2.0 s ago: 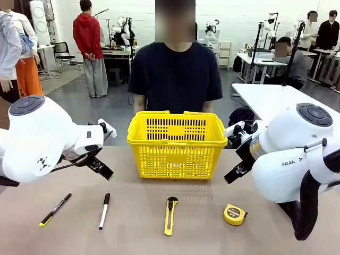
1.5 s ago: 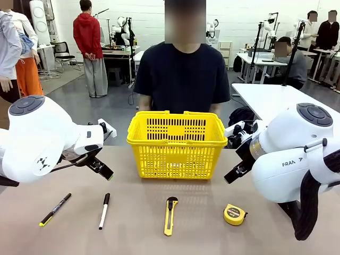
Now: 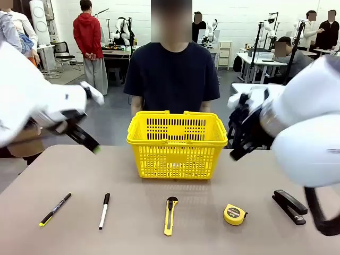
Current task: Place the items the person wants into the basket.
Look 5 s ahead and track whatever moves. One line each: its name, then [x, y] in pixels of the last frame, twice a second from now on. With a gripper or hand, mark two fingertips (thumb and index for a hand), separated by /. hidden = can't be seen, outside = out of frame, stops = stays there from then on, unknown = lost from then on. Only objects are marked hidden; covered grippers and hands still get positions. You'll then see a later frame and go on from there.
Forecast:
robot's left gripper: [97, 151]/[79, 138] [56, 102]/[33, 83] [56, 100]/[33, 81] [56, 99]/[33, 81] [56, 99]/[33, 81] [56, 99]/[33, 81] [34, 91]/[25, 85] outside outside outside outside
robot's right gripper: [253, 143]/[233, 157] [271, 130]/[248, 146] [271, 130]/[248, 146] [271, 130]/[248, 146] [284, 125]/[259, 142] [269, 131]/[246, 147] [309, 109]/[297, 118] outside outside outside outside

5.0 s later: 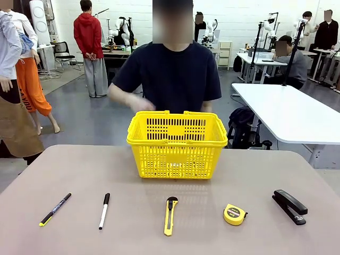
person's hand: [152, 107]/[150, 114] [156, 123]/[157, 135] [160, 139]/[163, 156] [157, 139]/[160, 156] [154, 139]/[157, 156] [155, 140]/[157, 157] [161, 140]/[163, 158] [164, 140]/[165, 158] [164, 140]/[166, 158] [164, 137]/[166, 154] [165, 134]/[166, 150]
robot's left gripper: outside outside outside [6, 58]/outside [139, 136]/[124, 117] [159, 167]/[133, 149] [159, 168]/[133, 151] [166, 178]/[140, 162] [176, 211]/[148, 199] [177, 212]/[150, 204] [186, 211]/[159, 205]

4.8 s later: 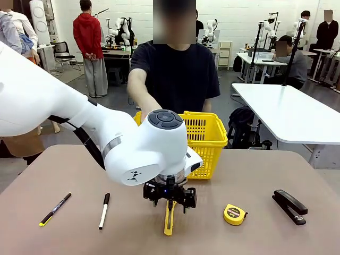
yellow utility knife: [171, 216] [171, 216] [171, 216] [171, 216] [173, 209] [169, 190] [146, 137] [153, 109] [162, 110] [159, 129] [160, 142]
robot's left gripper: [184, 210]/[157, 204] [185, 215]/[158, 210] [183, 220]/[160, 215] [179, 220]/[165, 217] [175, 218]/[168, 217] [176, 188]/[168, 184] [144, 133]/[138, 128] [155, 113]/[151, 109] [161, 113]/[157, 110] [157, 132]/[153, 129] [158, 147]/[155, 145]

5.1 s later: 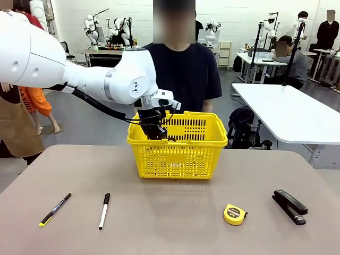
yellow utility knife: [161, 145] [160, 158] [159, 166] stops
robot's left gripper: [159, 149]/[155, 146] [166, 151]/[153, 142] [166, 146]/[153, 138] [145, 96]/[128, 88] [104, 122]/[87, 113] [99, 129]/[81, 121] [98, 125]/[81, 117] [31, 93]/[37, 83] outside outside outside

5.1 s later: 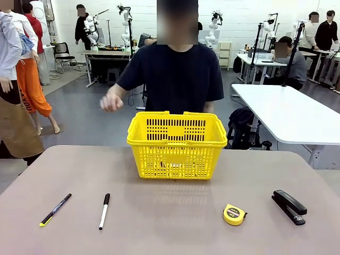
person's hand: [122, 105]/[114, 110] [118, 154]/[112, 172] [113, 156]/[105, 174] [113, 153]/[105, 172] [114, 151]/[106, 169] [115, 149]/[107, 167] [117, 147]/[109, 165] [118, 146]/[109, 163] [118, 146]/[109, 163] [120, 145]/[112, 161] [132, 137]/[127, 141]
robot's left gripper: outside outside outside [9, 124]/[11, 117] [89, 162]/[68, 155] [97, 167]/[73, 159] [98, 165]/[74, 157] [106, 200]/[79, 193] [116, 206]/[87, 206] [120, 205]/[92, 208] [107, 211]/[103, 211]

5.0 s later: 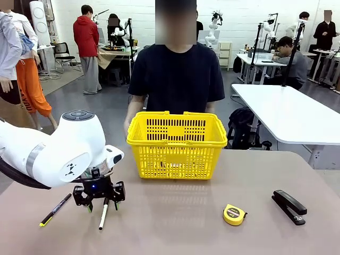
white marker with black cap: [105, 211] [105, 211] [104, 211] [99, 195] [88, 159] [95, 139] [121, 129] [147, 118] [165, 112] [169, 115] [169, 122]
robot's left gripper: [107, 211]/[103, 211] [104, 213]/[103, 213] [106, 212]/[102, 212] [107, 203]/[104, 203] [86, 147]/[82, 146] [88, 144]/[84, 143] [121, 120]/[118, 119] [151, 112]/[149, 110] [169, 114]/[168, 112] [169, 115]/[168, 113] [169, 124]/[168, 122]

